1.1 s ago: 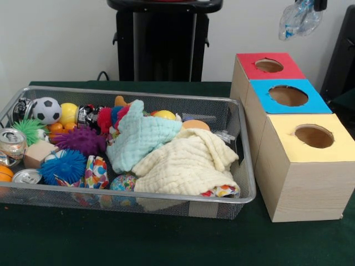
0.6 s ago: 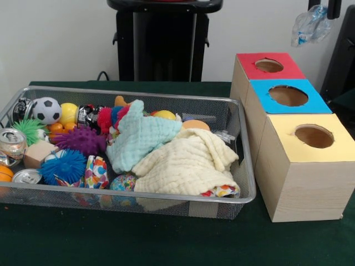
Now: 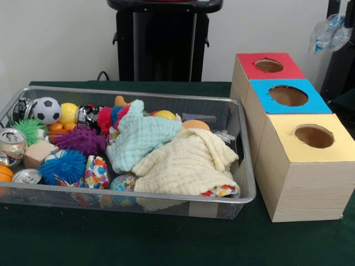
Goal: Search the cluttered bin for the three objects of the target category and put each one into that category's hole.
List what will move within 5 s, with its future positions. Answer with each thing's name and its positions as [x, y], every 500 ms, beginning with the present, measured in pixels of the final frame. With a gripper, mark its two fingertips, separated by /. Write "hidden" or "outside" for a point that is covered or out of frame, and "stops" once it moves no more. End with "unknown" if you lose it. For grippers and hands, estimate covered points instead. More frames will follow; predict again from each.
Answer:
crushed clear plastic bottle: [331, 34] [302, 48] [285, 53] [280, 60] [274, 67] [275, 71] [274, 70] [266, 67] [264, 63] [272, 64] [276, 66]
gripper: [337, 26]/[329, 25] [304, 40]/[297, 38] [291, 45]/[284, 42] [286, 51]/[281, 49] [277, 61]/[272, 59] [284, 66]/[279, 63] [278, 64]/[274, 60] [265, 63]/[262, 60] [269, 55]/[267, 52] [281, 58]/[277, 55] [281, 60]/[278, 57]

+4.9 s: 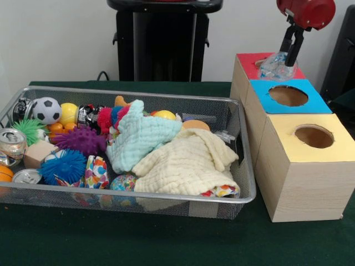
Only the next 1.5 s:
crushed clear plastic bottle: [277, 67] [263, 63] [244, 58] [220, 32]
gripper: [283, 61]/[280, 58] [275, 58]/[272, 55] [253, 52]/[251, 49] [222, 25]/[221, 21]

